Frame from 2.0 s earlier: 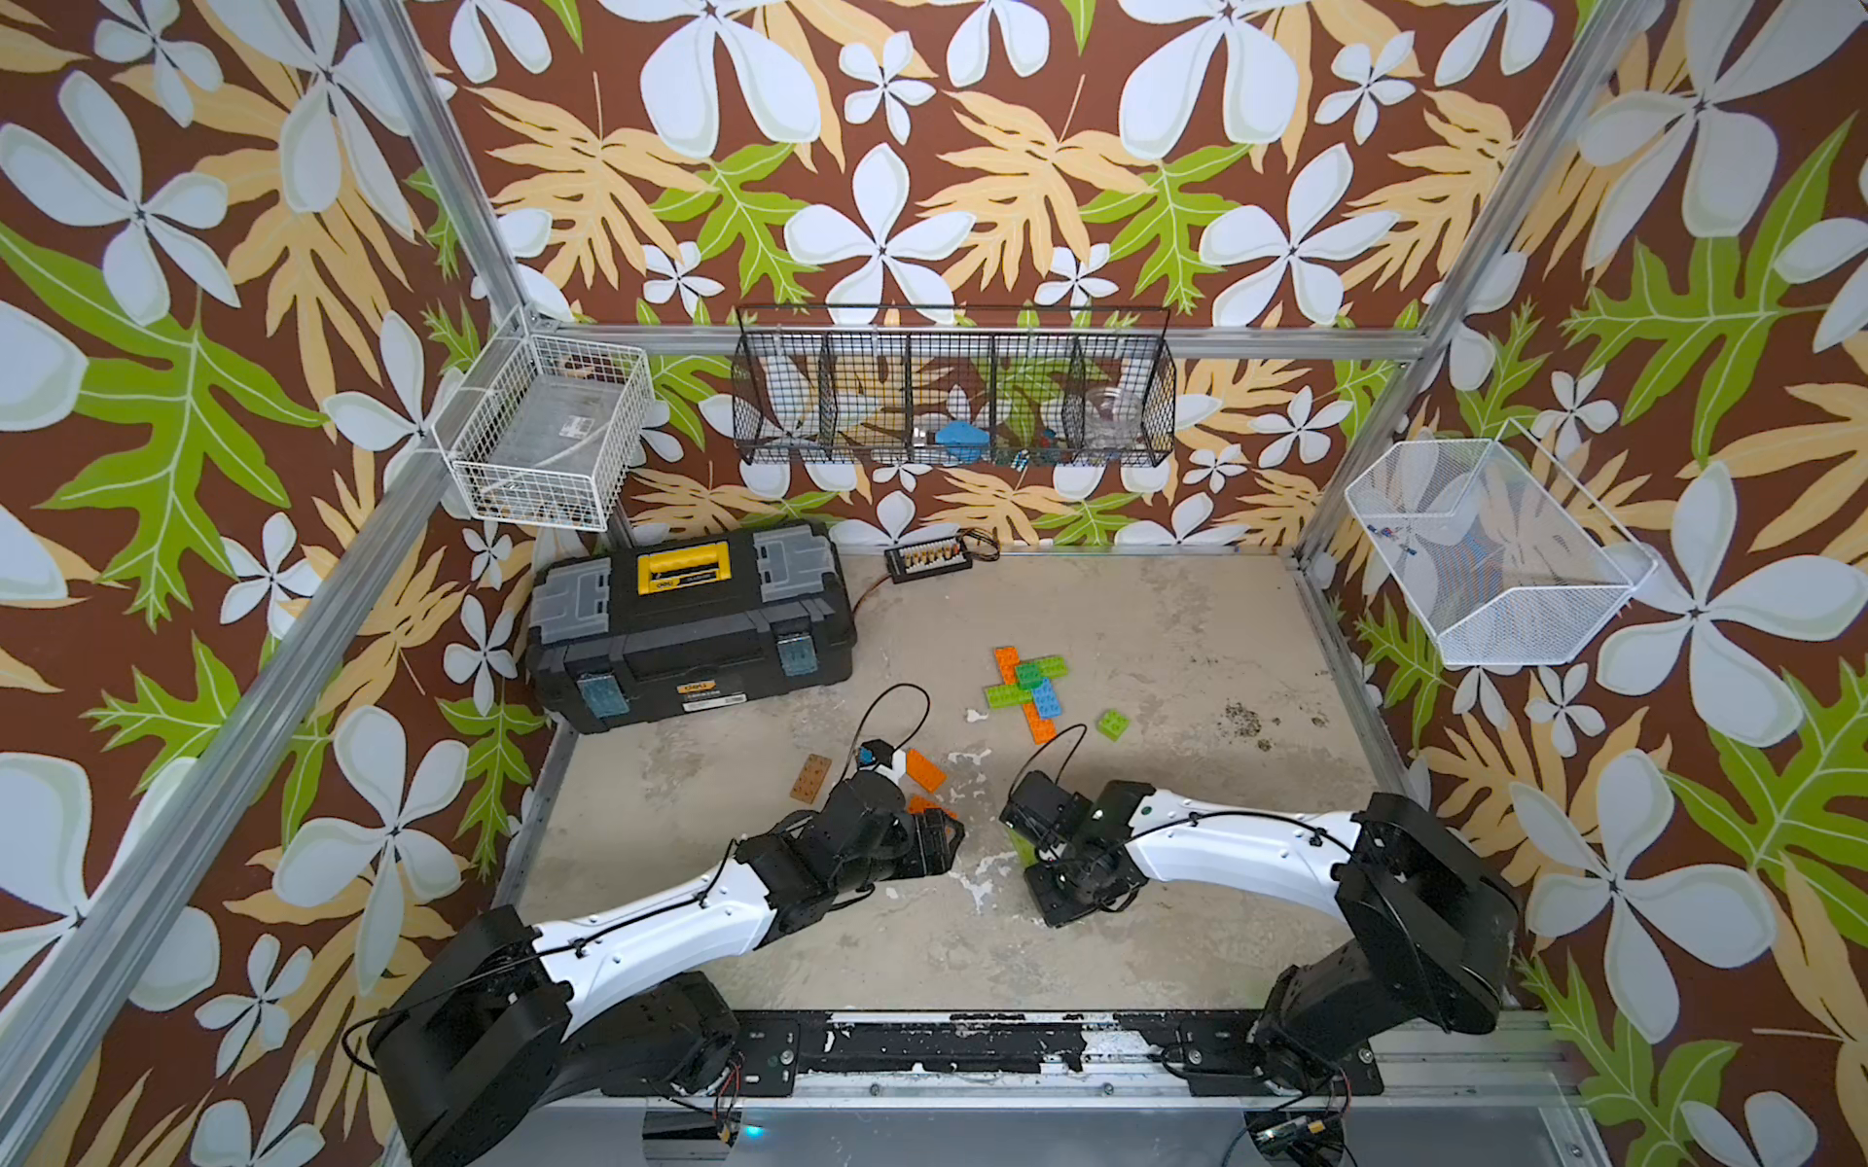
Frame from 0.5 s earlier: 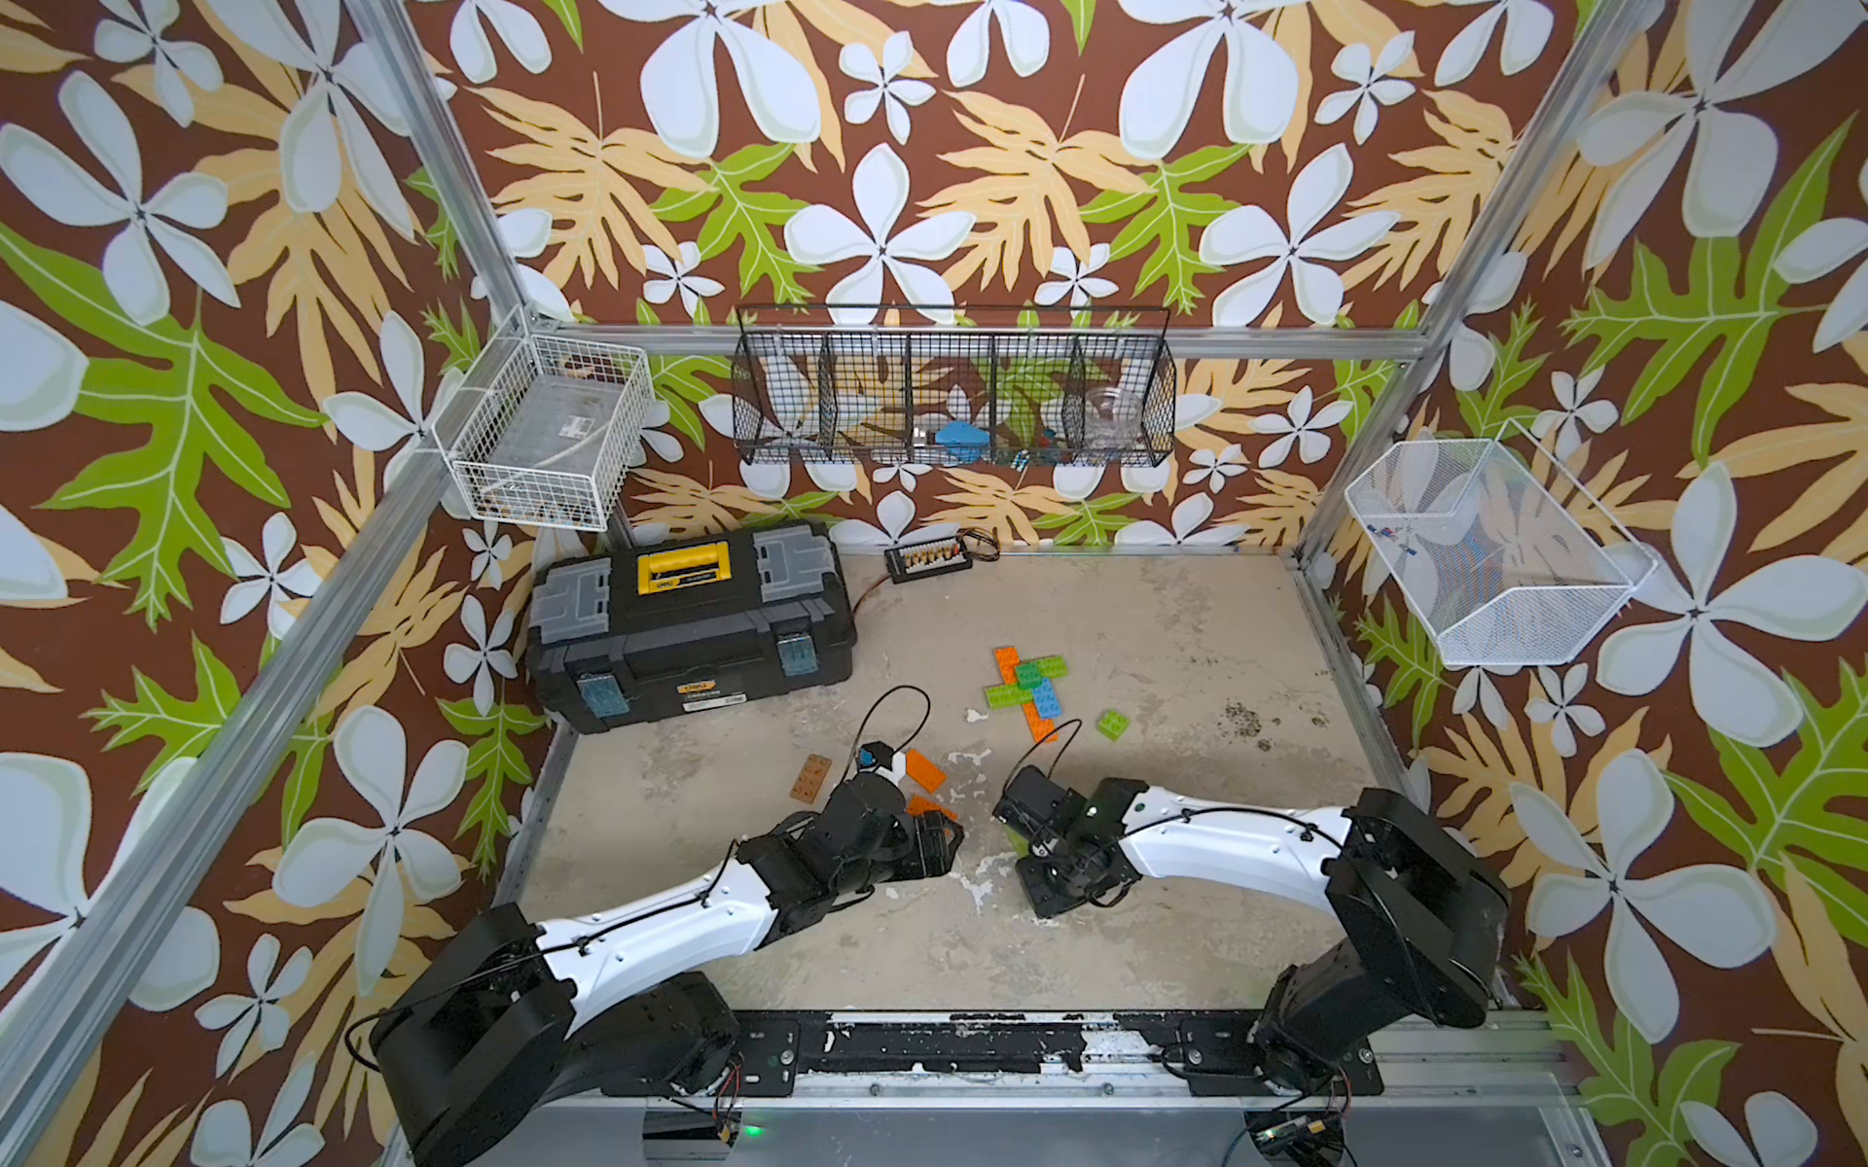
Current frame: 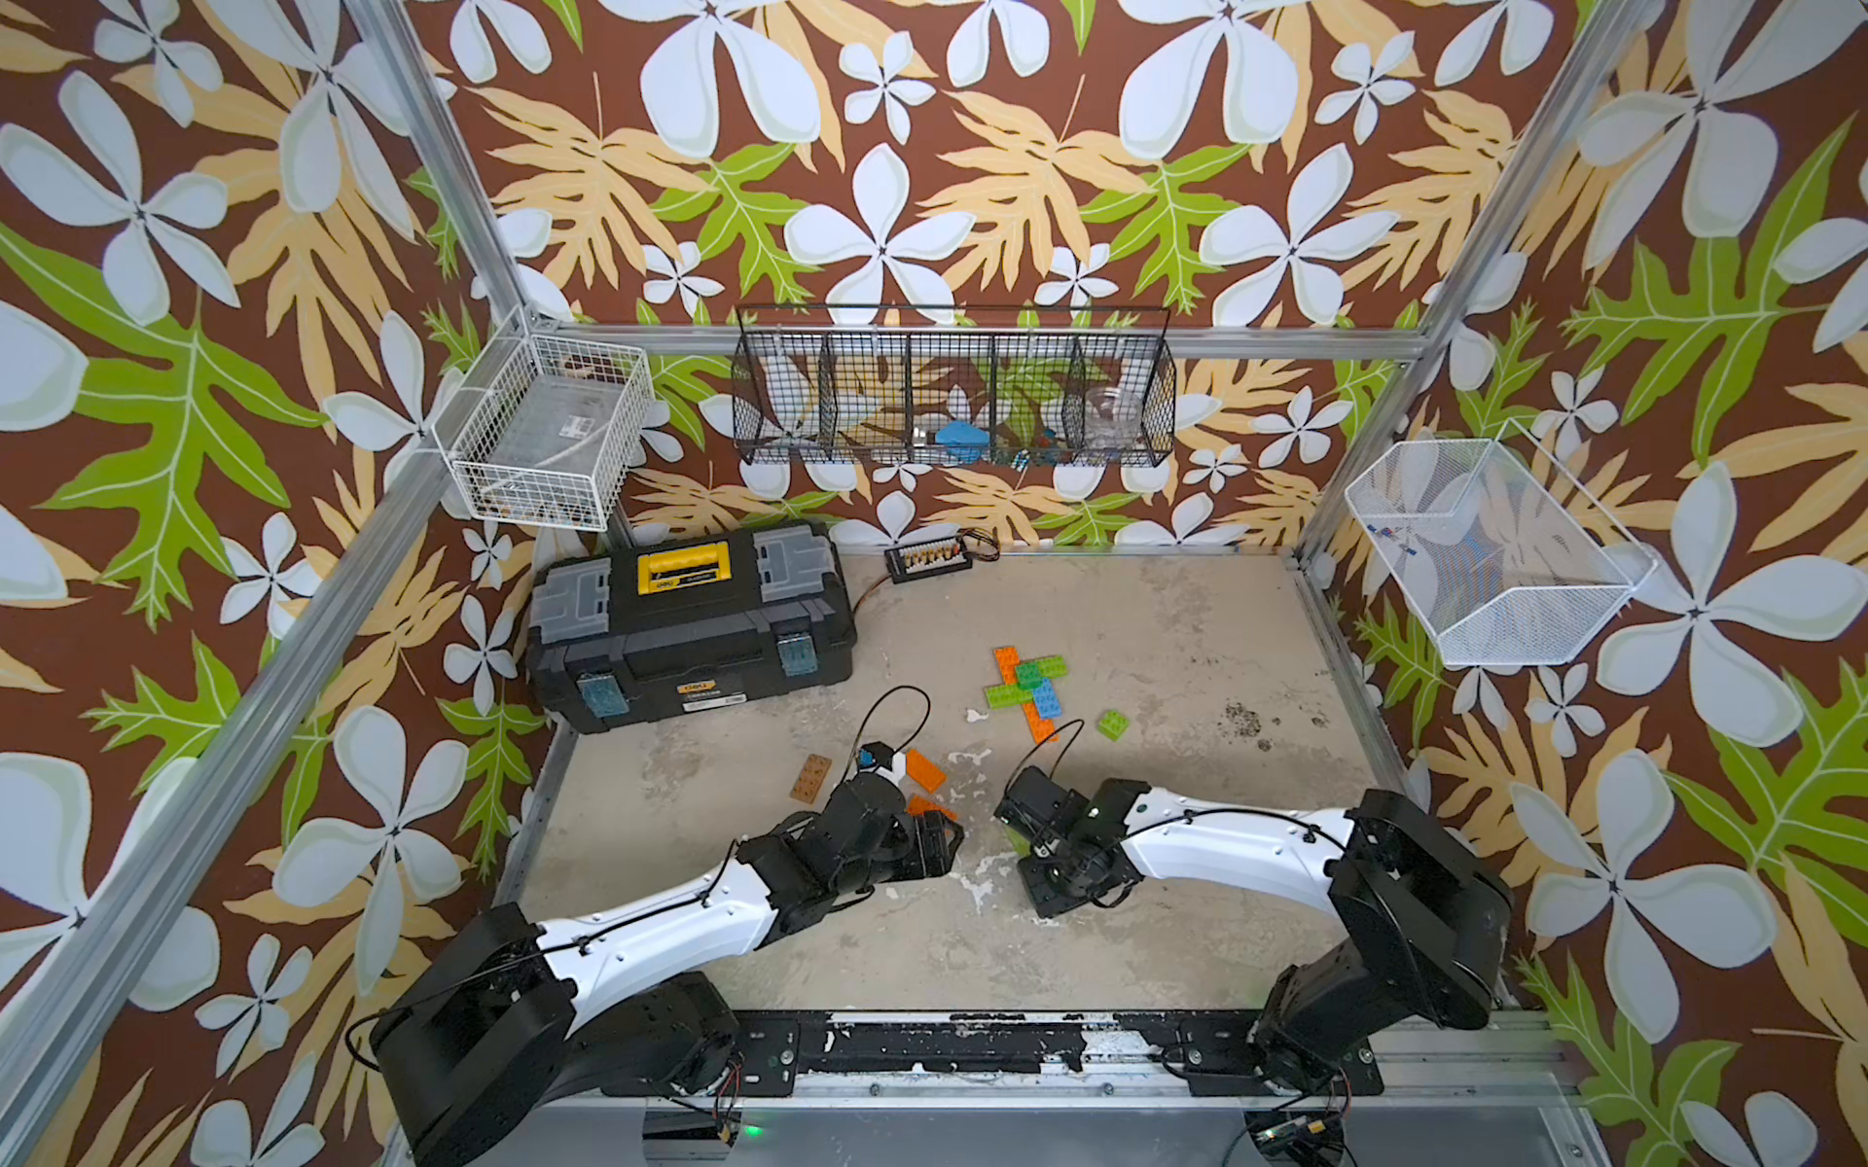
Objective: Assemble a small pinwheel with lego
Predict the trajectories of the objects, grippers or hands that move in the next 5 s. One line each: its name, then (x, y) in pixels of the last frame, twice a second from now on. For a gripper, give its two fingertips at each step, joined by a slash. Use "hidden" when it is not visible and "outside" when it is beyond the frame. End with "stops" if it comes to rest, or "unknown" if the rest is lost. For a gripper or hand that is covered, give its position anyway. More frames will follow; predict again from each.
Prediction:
robot's left gripper: (910, 840)/(961, 833) (910, 841)/(961, 834) (910, 840)/(961, 834) (840, 784)/(885, 761) (789, 778)/(823, 747) (791, 787)/(826, 757) stops
robot's right gripper: (1042, 897)/(1061, 889) (1045, 896)/(1064, 888) (1031, 900)/(1068, 884) (985, 829)/(1019, 810) (922, 815)/(938, 797) (919, 826)/(934, 808) (916, 828)/(929, 812) (912, 830)/(925, 814) (914, 835)/(925, 820) stops

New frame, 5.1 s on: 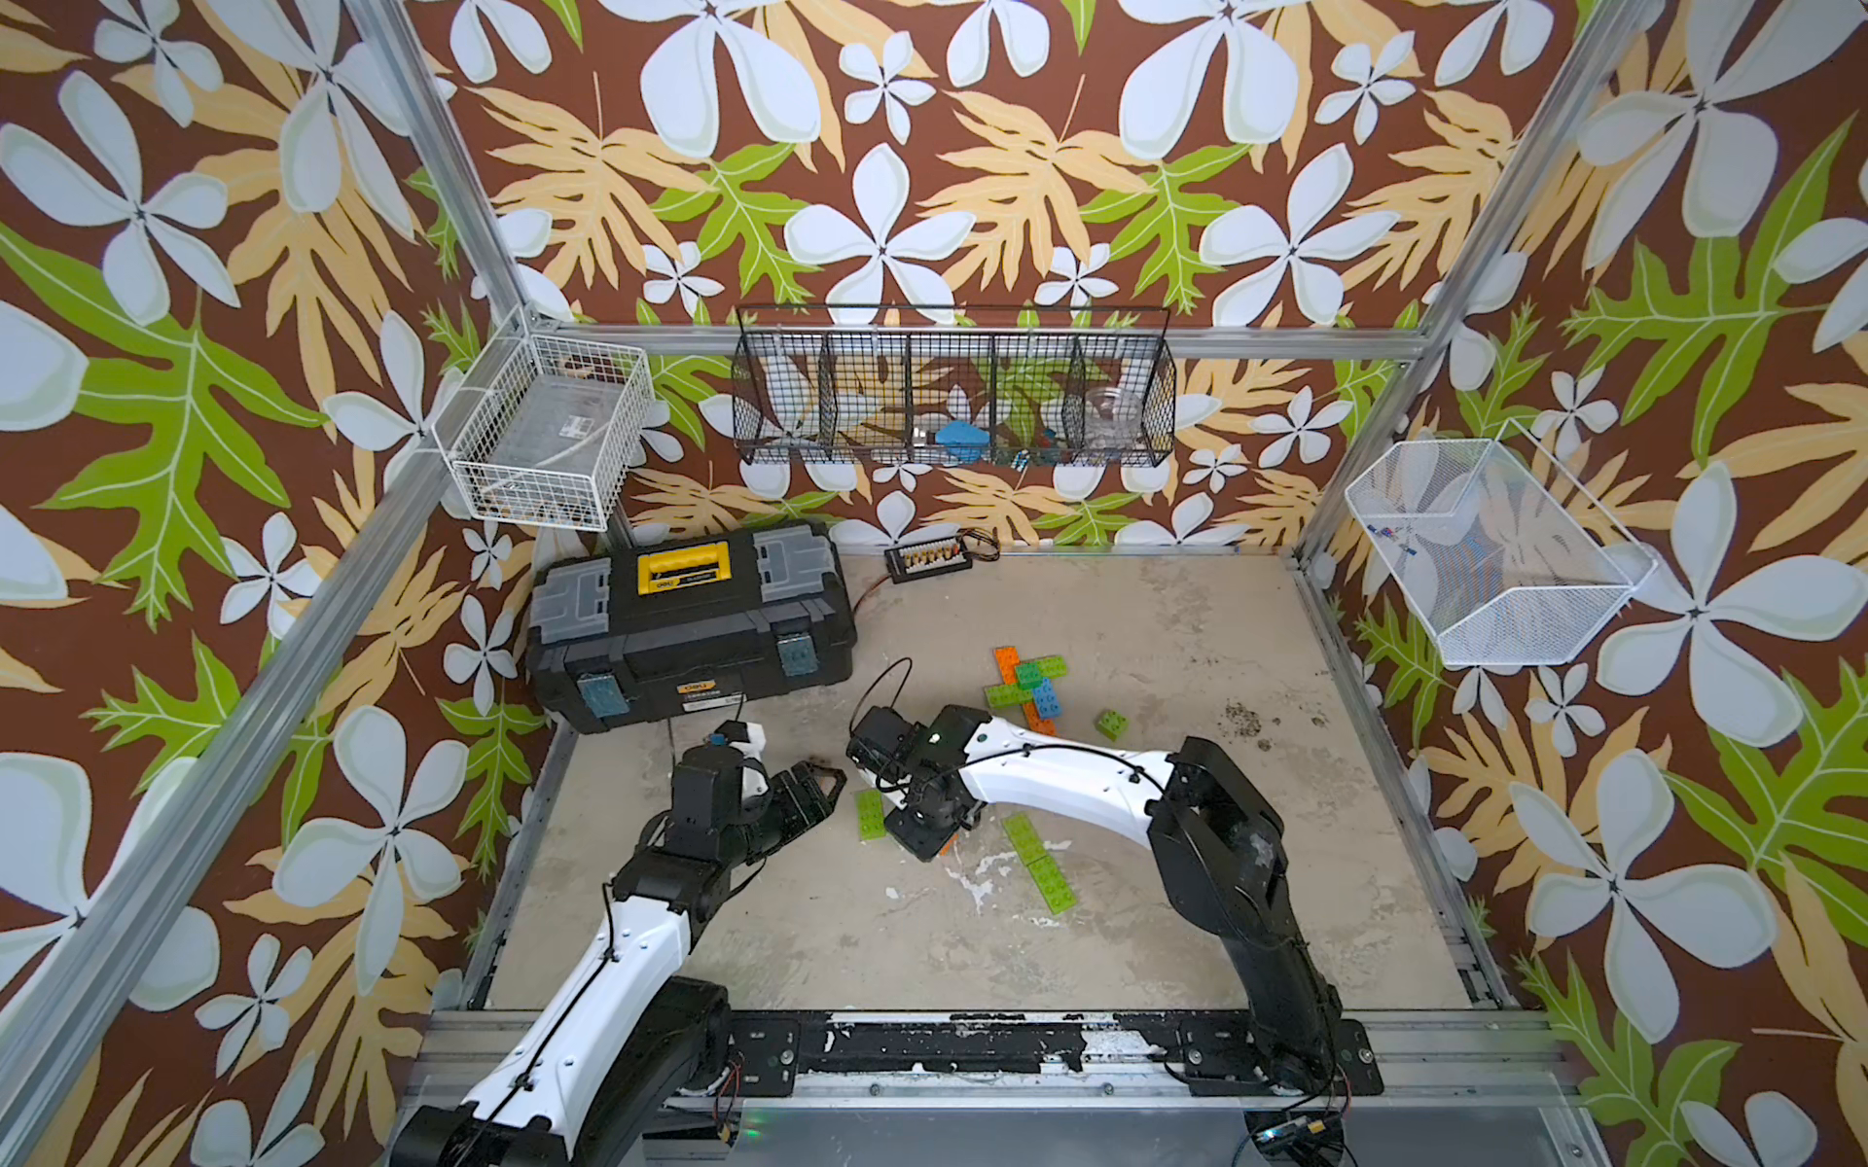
orange lego brick: (940, 837) hidden (1065, 861) (1066, 860) (1069, 858) (1071, 861) (1071, 861) (1070, 860) (1062, 858) stops
robot's left gripper: (808, 802)/(843, 776) (863, 850)/(906, 833) (962, 869)/(1012, 869) (961, 867)/(1011, 867) (964, 866)/(1014, 866) (966, 866)/(1016, 867) (967, 868)/(1016, 869) (967, 868)/(1016, 868) (950, 862)/(998, 859) stops
robot's right gripper: (924, 836)/(927, 832) (973, 843)/(978, 839) (1049, 855)/(1056, 851) (1068, 839)/(1074, 837) (1068, 847)/(1080, 842) (1061, 857)/(1069, 854) (1062, 863)/(1071, 859) (1072, 859)/(1076, 857) (1056, 843)/(1062, 841) (1045, 857)/(1051, 853) (1042, 861)/(1048, 857)

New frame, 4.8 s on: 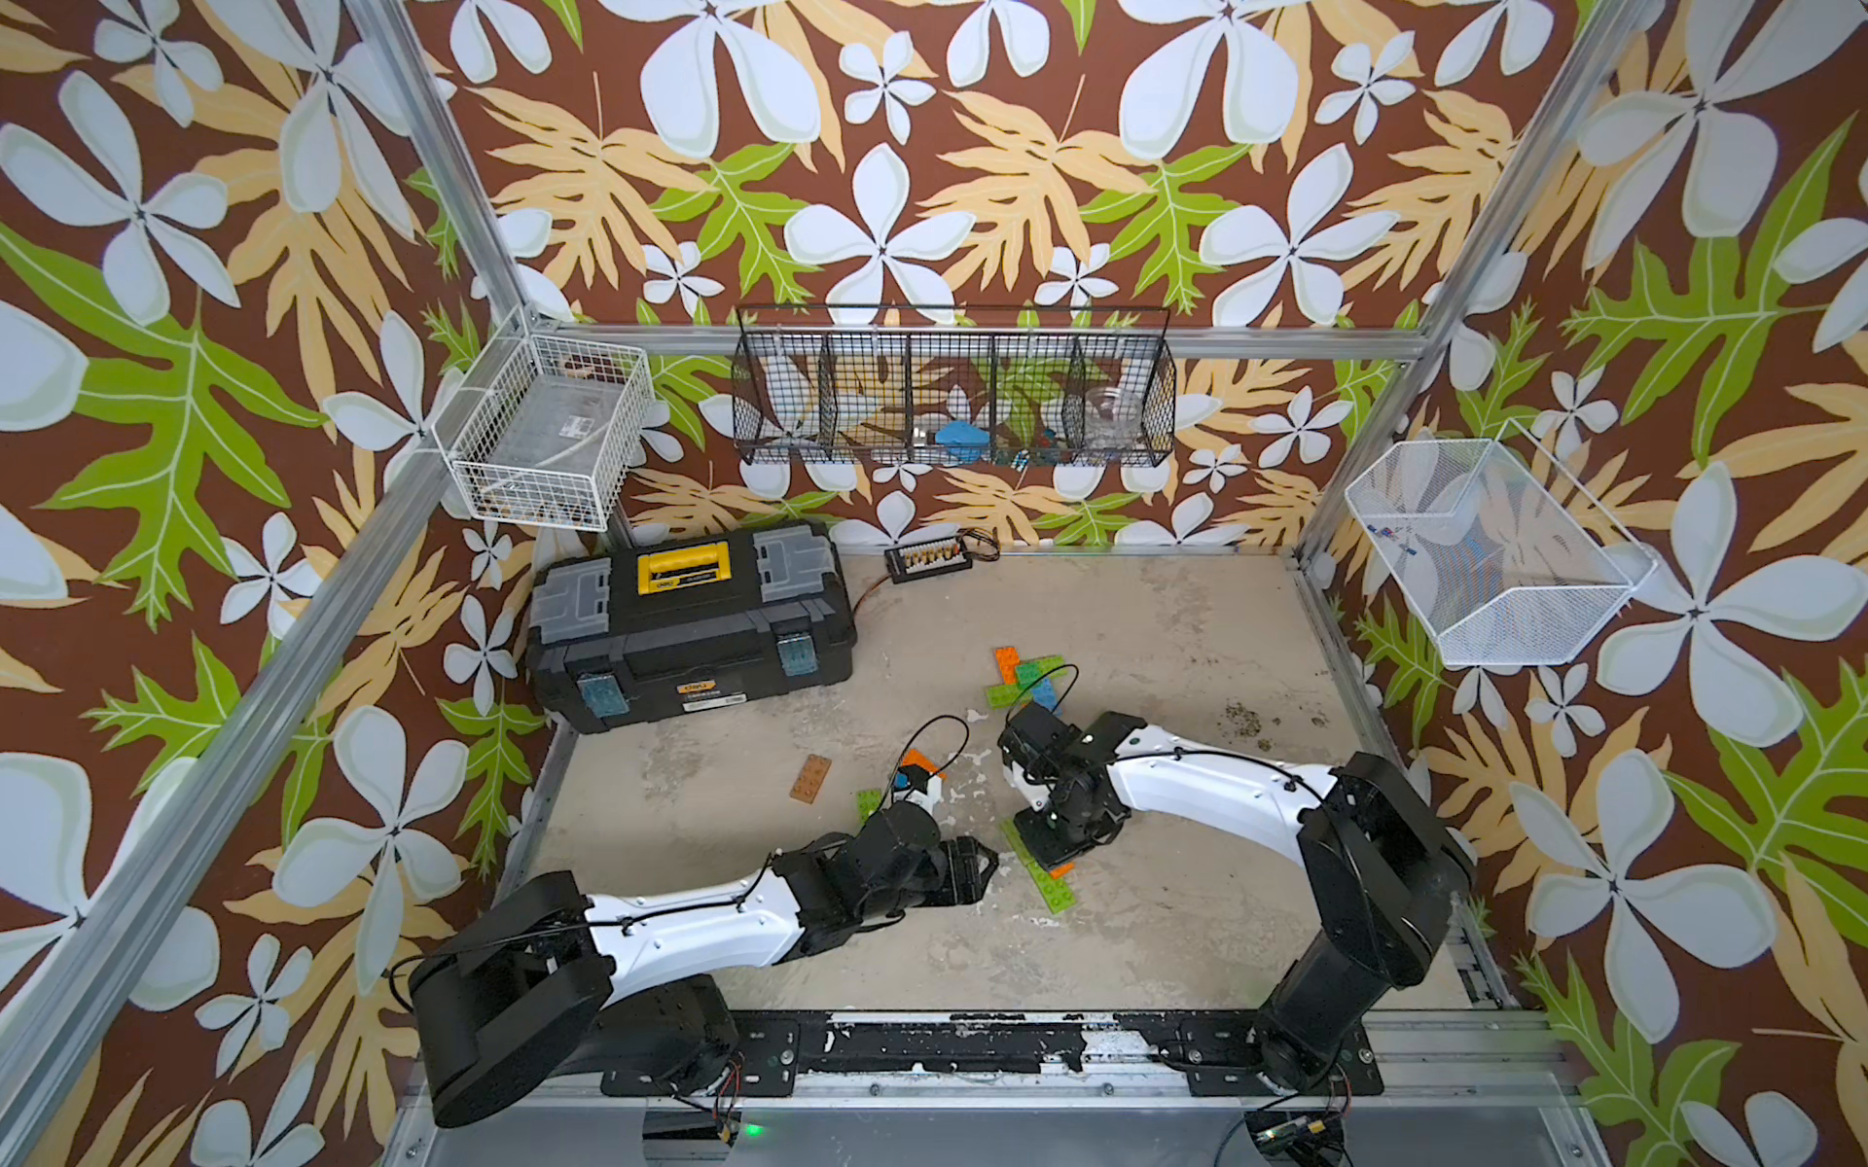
short lime green lego brick: (870, 811) (870, 811) (870, 811) (870, 811) (870, 811) hidden (870, 811) hidden hidden hidden (1007, 840)
robot's left gripper: (947, 863)/(995, 859) (944, 864)/(992, 860) (942, 865)/(991, 861) (944, 861)/(991, 857) (931, 849)/(978, 842) (910, 842)/(957, 834) (851, 808)/(893, 791) (835, 813)/(877, 800) (847, 821)/(893, 817) (870, 827)/(896, 828) (950, 870)/(985, 888)
robot's right gripper: (1042, 859)/(1048, 856) (1042, 867)/(1049, 864) (1045, 869)/(1052, 866) (1050, 861)/(1054, 859) (1043, 858)/(1049, 855) (1044, 847)/(1054, 843) (999, 803)/(1009, 798) (1003, 782)/(1013, 777) (1036, 778)/(1047, 774) (1050, 772)/(1061, 768) (1107, 751)/(1120, 749)

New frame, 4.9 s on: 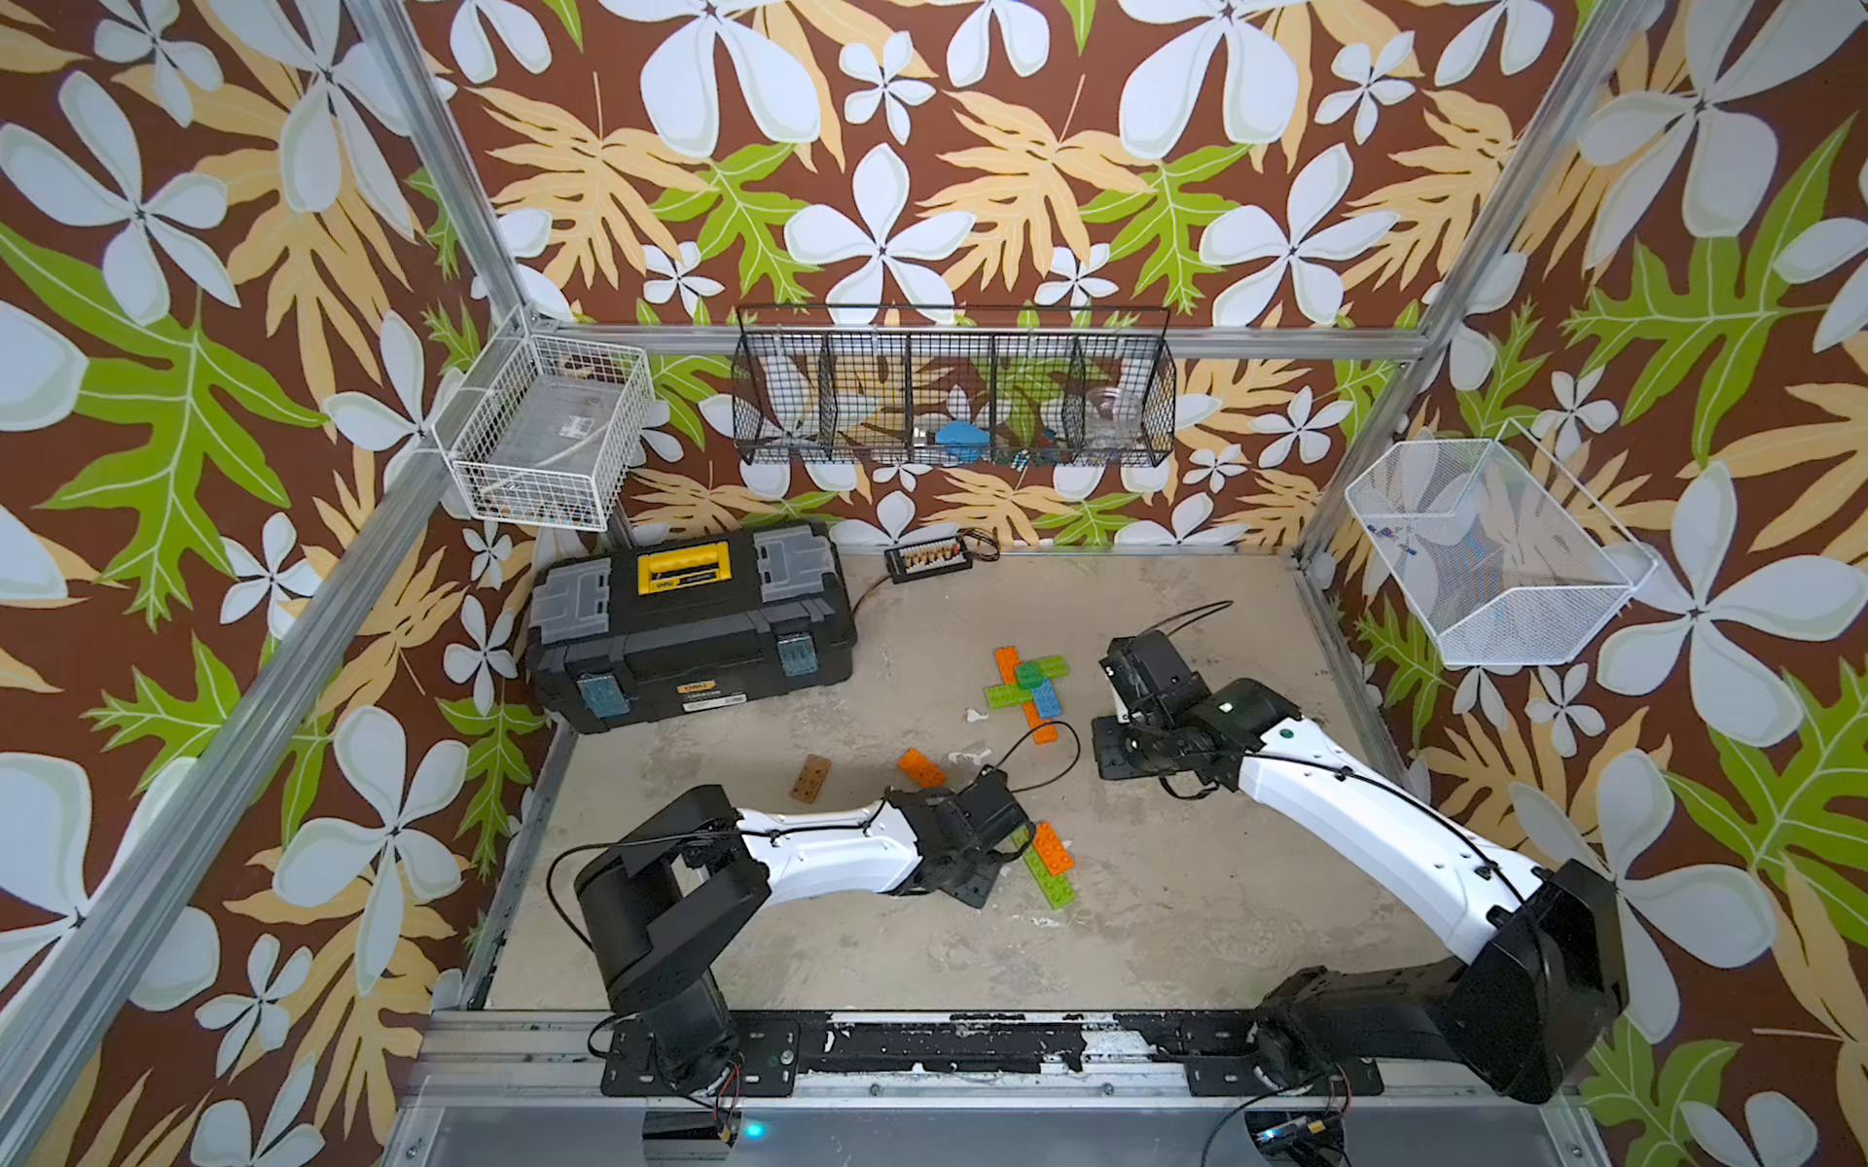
robot's left gripper: (952, 868)/(977, 881) (919, 870)/(956, 887) (873, 829)/(909, 827) (852, 822)/(877, 806) (848, 820)/(872, 804) (848, 821)/(872, 805) (848, 821)/(872, 805) (848, 825)/(872, 809) stops
robot's right gripper: (1104, 750)/(1117, 749) (1110, 751)/(1123, 750) (998, 831)/(1015, 824) (954, 880)/(966, 870) (950, 873)/(961, 864) (948, 881)/(960, 872) (951, 878)/(961, 870) (954, 876)/(962, 871) (948, 861)/(954, 857) stops

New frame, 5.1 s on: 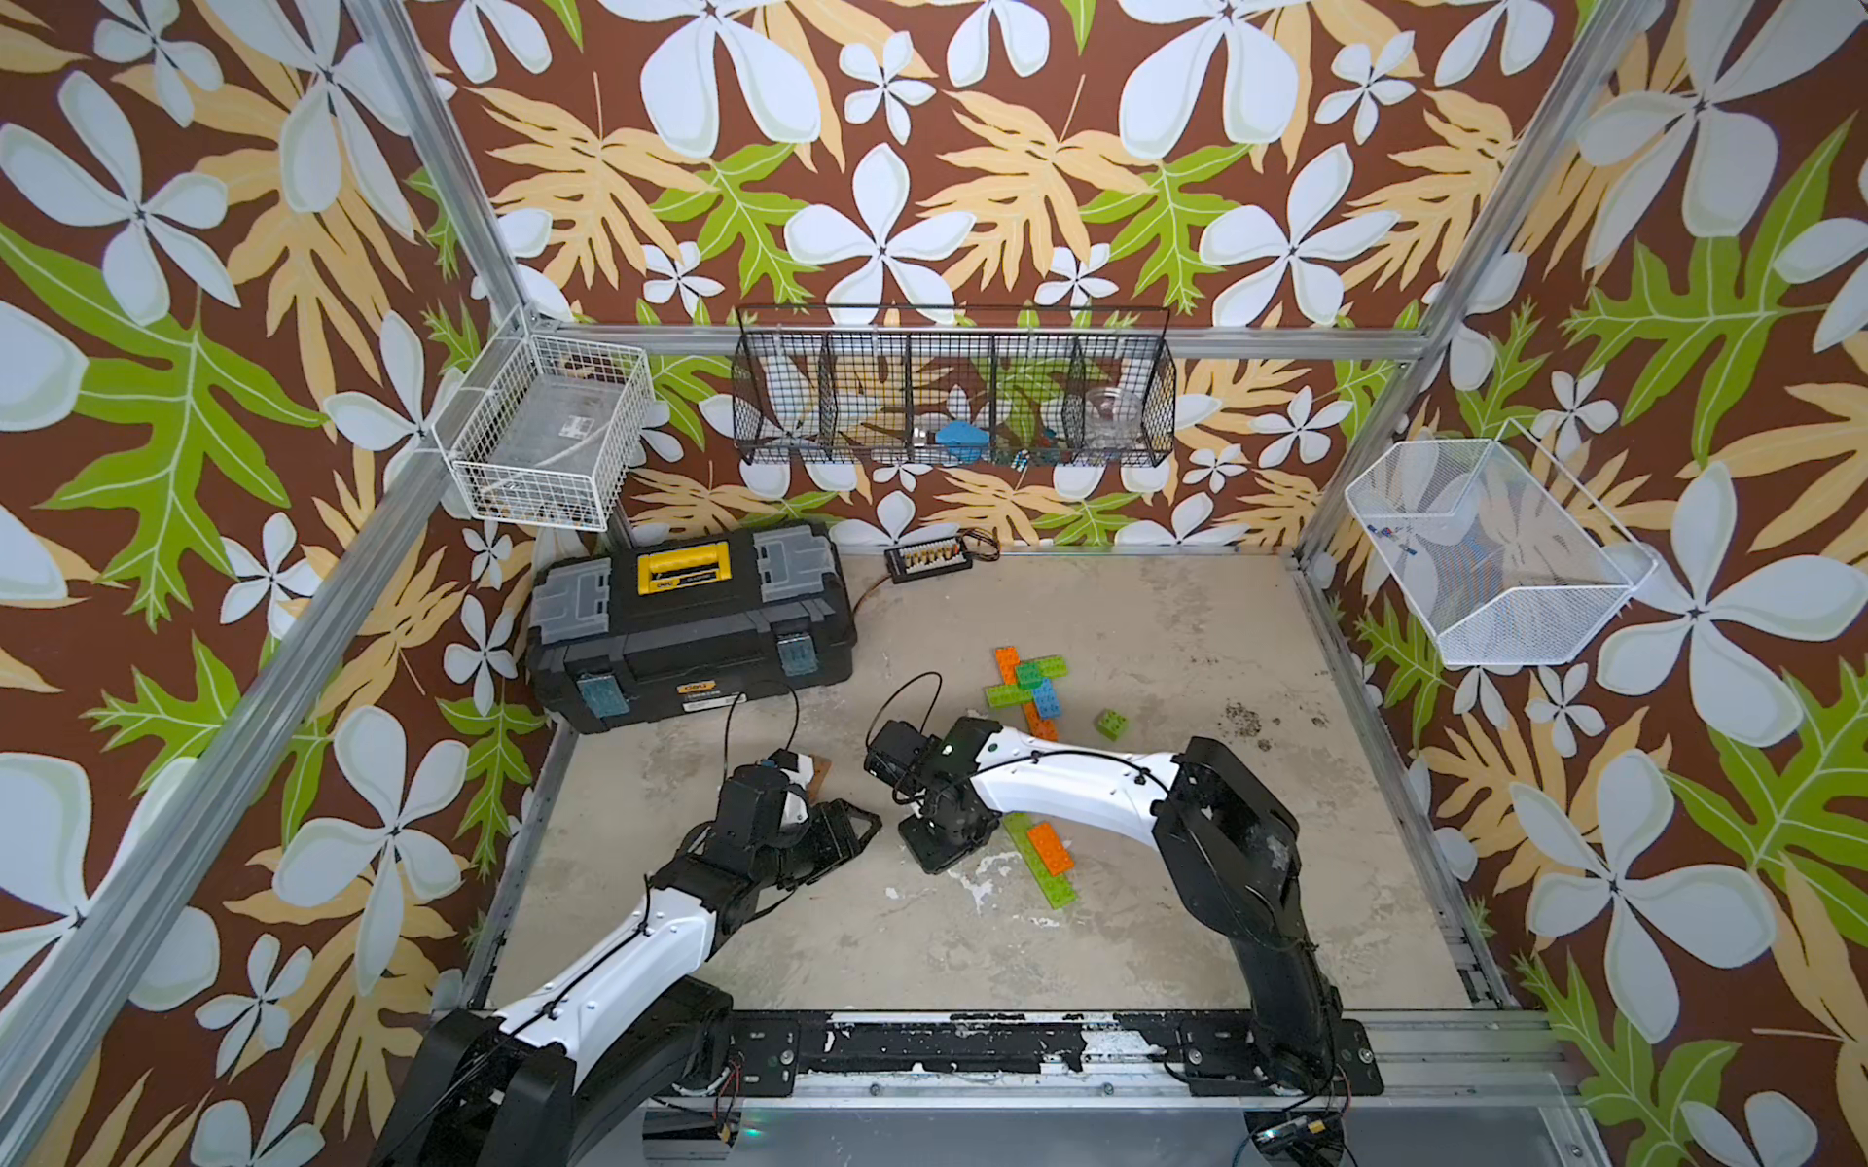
robot's left gripper: (852, 839)/(879, 822) (852, 840)/(879, 822) (851, 842)/(878, 824) (863, 850)/(892, 834) (916, 859)/(949, 851) (918, 860)/(952, 851) (918, 860)/(952, 852) (918, 862)/(952, 853) (920, 861)/(954, 852) (932, 847)/(966, 841) (911, 825)/(949, 820)
robot's right gripper: (937, 858)/(946, 852) (940, 863)/(948, 857) (944, 864)/(948, 860) (954, 839)/(958, 836) (1015, 814)/(1019, 812) (1022, 816)/(1026, 814) (1023, 820)/(1027, 818) (1020, 826)/(1025, 823) (1029, 825)/(1033, 822) (1037, 817)/(1043, 814) (1036, 803)/(1045, 800)

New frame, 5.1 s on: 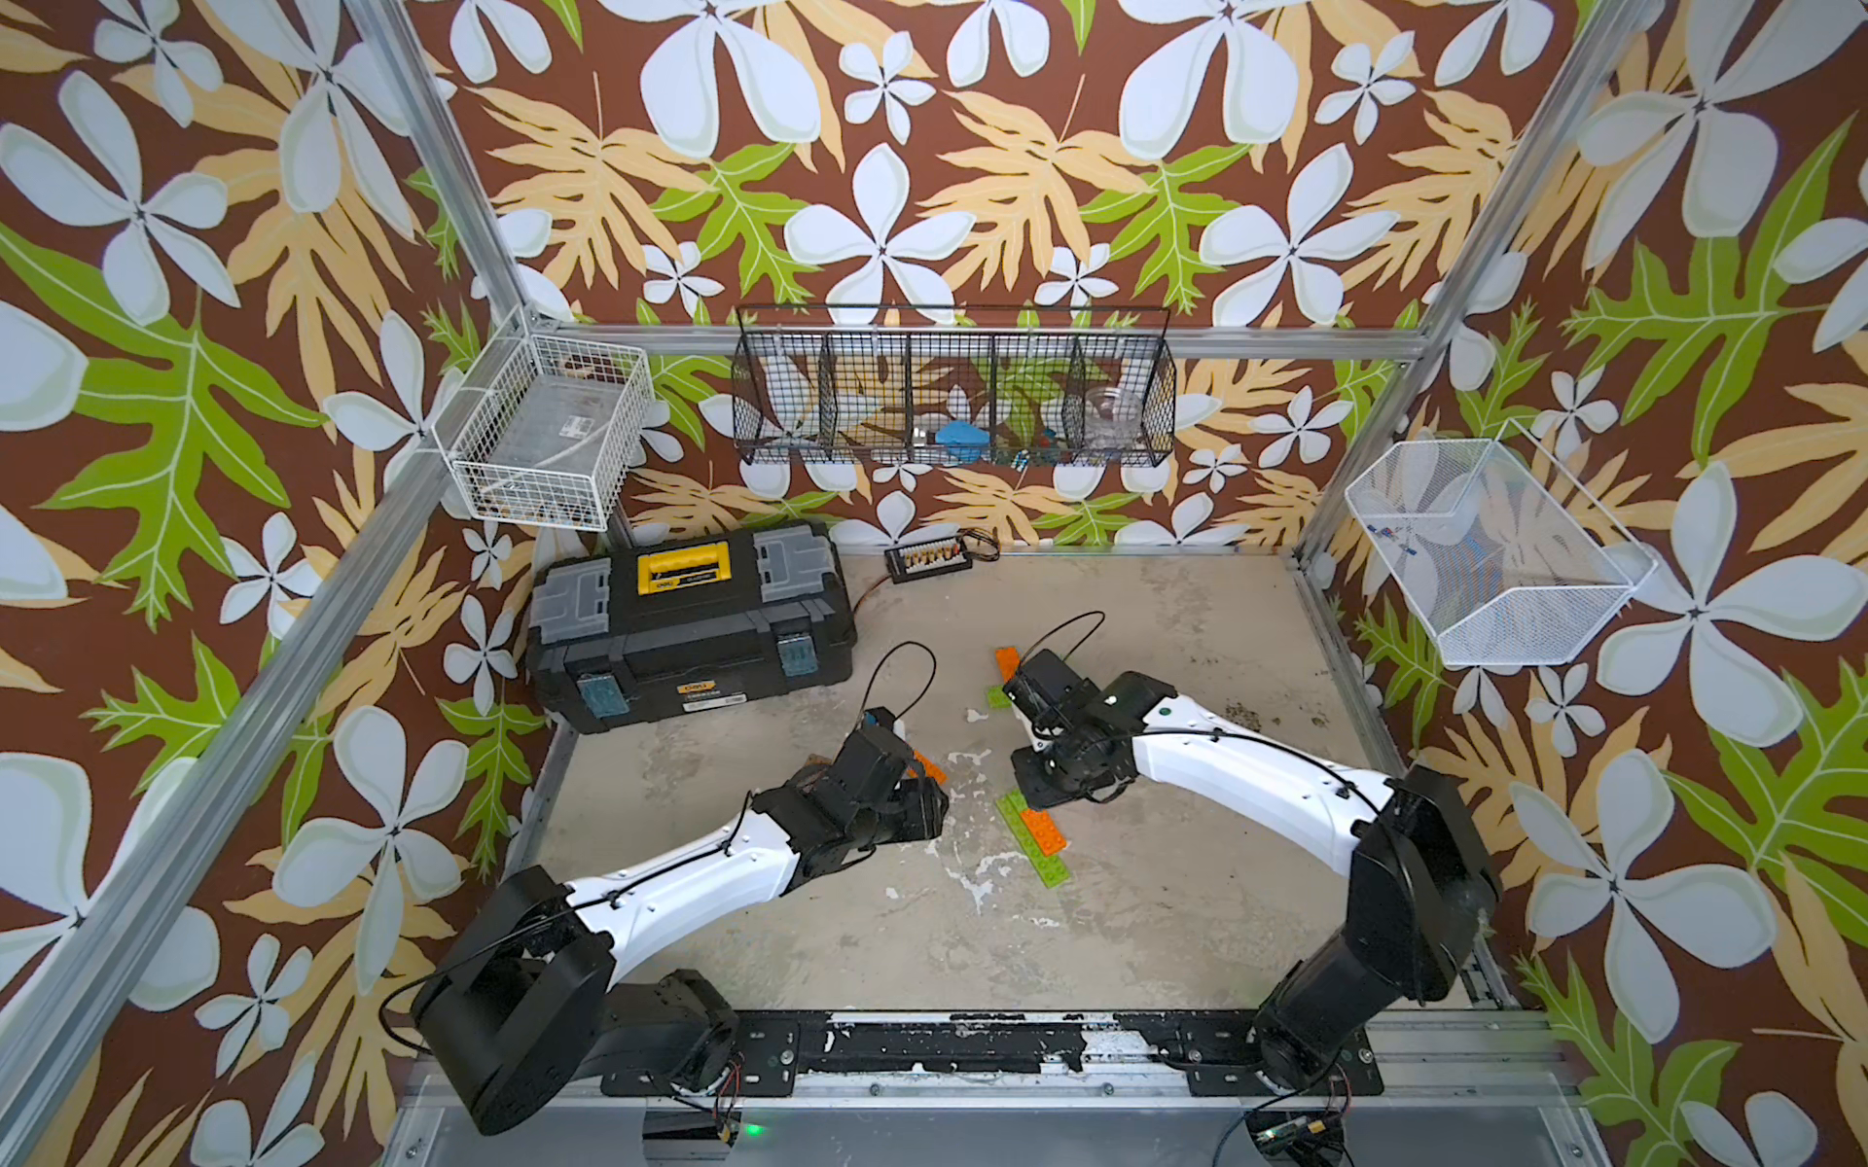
orange lego brick: (919, 770) (919, 770) (919, 770) (919, 770) (919, 770) hidden hidden (966, 814) hidden hidden hidden
robot's left gripper: (906, 808)/(947, 803) (889, 751)/(944, 752) (855, 752)/(899, 744) (849, 767)/(887, 753) (848, 772)/(886, 757) (847, 776)/(885, 762) (841, 798)/(879, 784) (879, 855)/(919, 844) (897, 849)/(937, 839) stops
robot's right gripper: (1032, 791)/(1042, 788) (1042, 768)/(1056, 764) (968, 774)/(979, 768) (936, 773)/(944, 765) (931, 777)/(939, 770) (930, 777)/(937, 770) (933, 779)/(937, 775) (977, 817)/(981, 813) (995, 803)/(999, 800) stops

